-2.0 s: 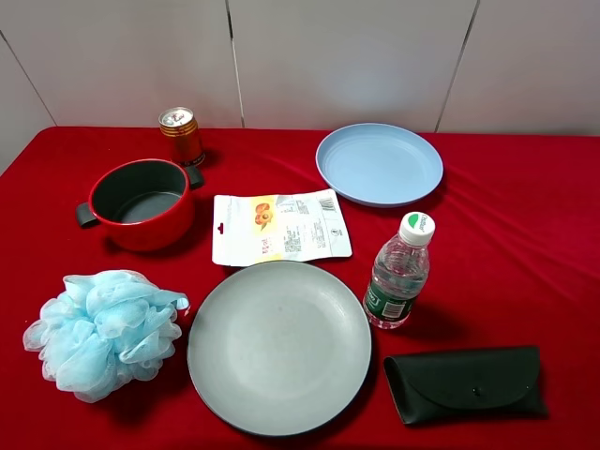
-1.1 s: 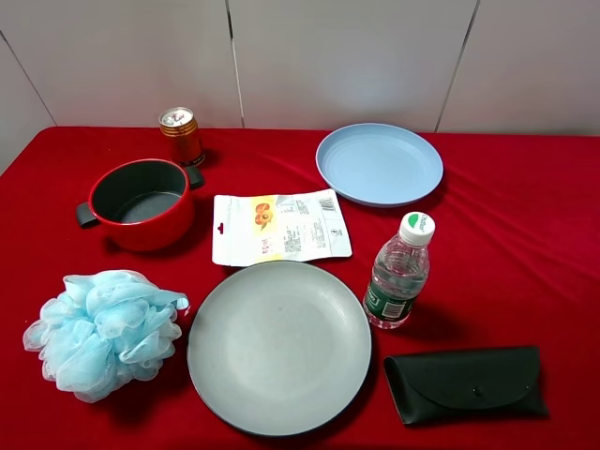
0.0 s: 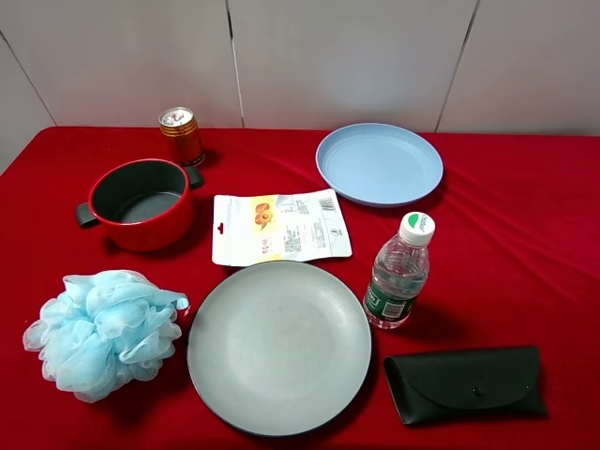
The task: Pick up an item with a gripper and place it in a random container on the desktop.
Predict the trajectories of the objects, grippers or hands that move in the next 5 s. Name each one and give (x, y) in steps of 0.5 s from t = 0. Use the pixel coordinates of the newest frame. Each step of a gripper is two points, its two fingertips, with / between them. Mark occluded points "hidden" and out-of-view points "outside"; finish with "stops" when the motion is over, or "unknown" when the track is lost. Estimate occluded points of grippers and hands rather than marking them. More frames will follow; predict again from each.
light blue bath pouf: (105, 335) (105, 335) (105, 335) (105, 335) (105, 335) (106, 341) (109, 343) (112, 341) (112, 340) (112, 336) (103, 320)
black robot gripper: outside (15, 292)/(2, 277) (66, 302)/(37, 249) (94, 329)/(87, 285) (103, 346)/(104, 308) (109, 366)/(109, 320) (116, 369)/(113, 328) (122, 360)/(117, 336) (123, 353)/(118, 341) (122, 349)/(118, 337) (115, 332)/(112, 319)

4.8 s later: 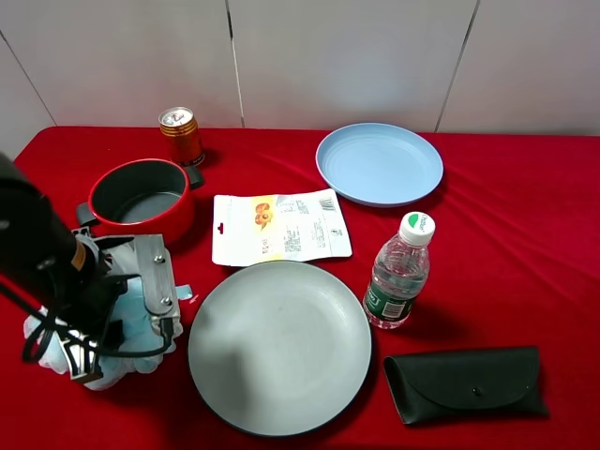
light blue bath pouf: (107, 327) (98, 312) (95, 285) (107, 227) (102, 183) (98, 152) (116, 155) (127, 160) (135, 167) (139, 176) (137, 187)
black robot gripper: (118, 339)/(114, 327) (113, 323)/(110, 311) (111, 295)/(111, 283) (124, 241)/(126, 230) (119, 195)/(122, 186) (115, 162)/(118, 154) (133, 162)/(135, 154) (147, 165)/(144, 158) (155, 169)/(145, 161) (156, 175)/(137, 163) (161, 184)/(138, 166)

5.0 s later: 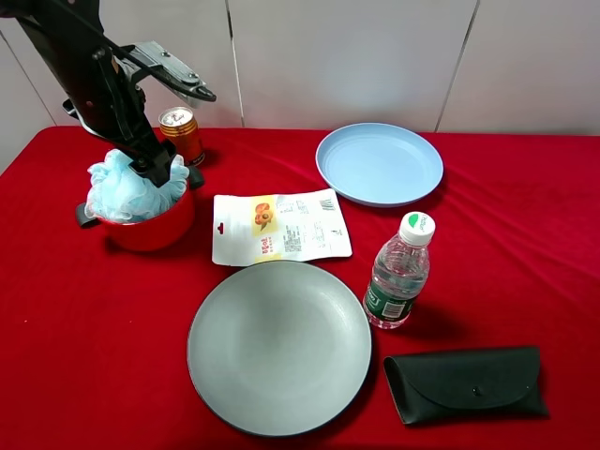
black robot gripper: (161, 184)/(138, 166) (143, 169)/(116, 150) (119, 156)/(88, 135) (81, 141)/(41, 115) (52, 112)/(9, 86) outside outside outside outside outside outside

